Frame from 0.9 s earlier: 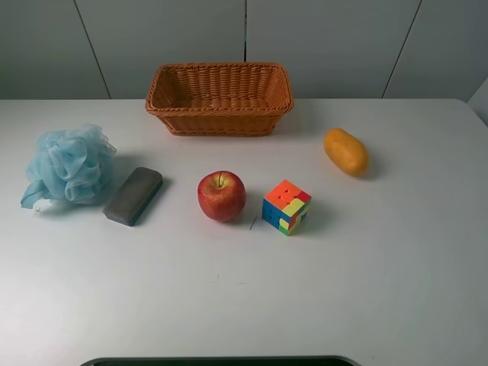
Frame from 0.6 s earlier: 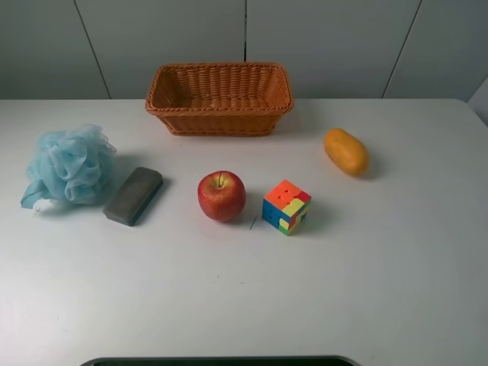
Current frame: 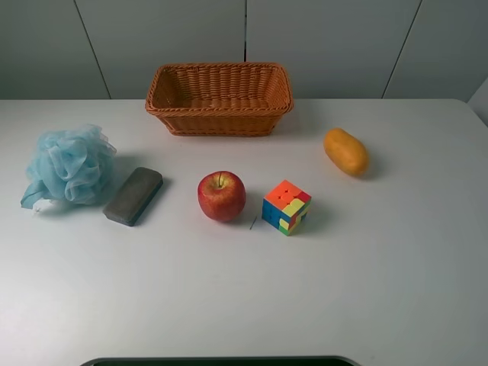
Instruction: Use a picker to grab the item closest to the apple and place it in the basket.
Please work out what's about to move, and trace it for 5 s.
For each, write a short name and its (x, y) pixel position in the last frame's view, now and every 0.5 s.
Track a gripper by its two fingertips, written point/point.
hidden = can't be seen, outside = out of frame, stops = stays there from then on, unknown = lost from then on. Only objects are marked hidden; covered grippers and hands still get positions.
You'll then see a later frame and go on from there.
multicolored puzzle cube: (287, 207) (287, 207) (287, 207) (287, 207) (287, 207) (287, 207) (287, 207) (287, 207) (286, 199) (273, 143) (261, 88)
black robot gripper: outside outside (353, 187)/(421, 187) (311, 206)/(358, 198) (278, 208)/(307, 194) (271, 212)/(297, 198) (269, 222)/(298, 200) (270, 226)/(303, 201) (271, 211)/(299, 191) (256, 155)/(288, 133) (242, 98)/(278, 75)

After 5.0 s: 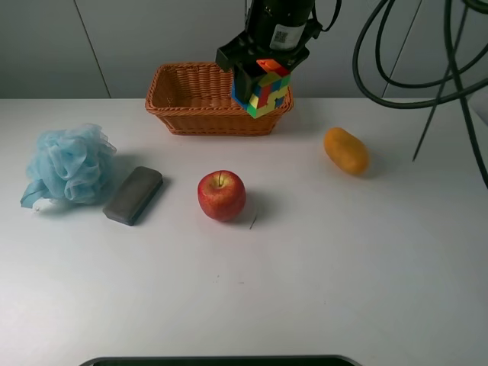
multicolored puzzle cube: (261, 88) (258, 69) (247, 72) (245, 80) (204, 94) stops
black robot gripper: (242, 98)/(278, 75) (241, 76)/(273, 60) (234, 78)/(262, 63) (228, 79)/(264, 65) (225, 79)/(268, 68) outside outside outside outside outside outside

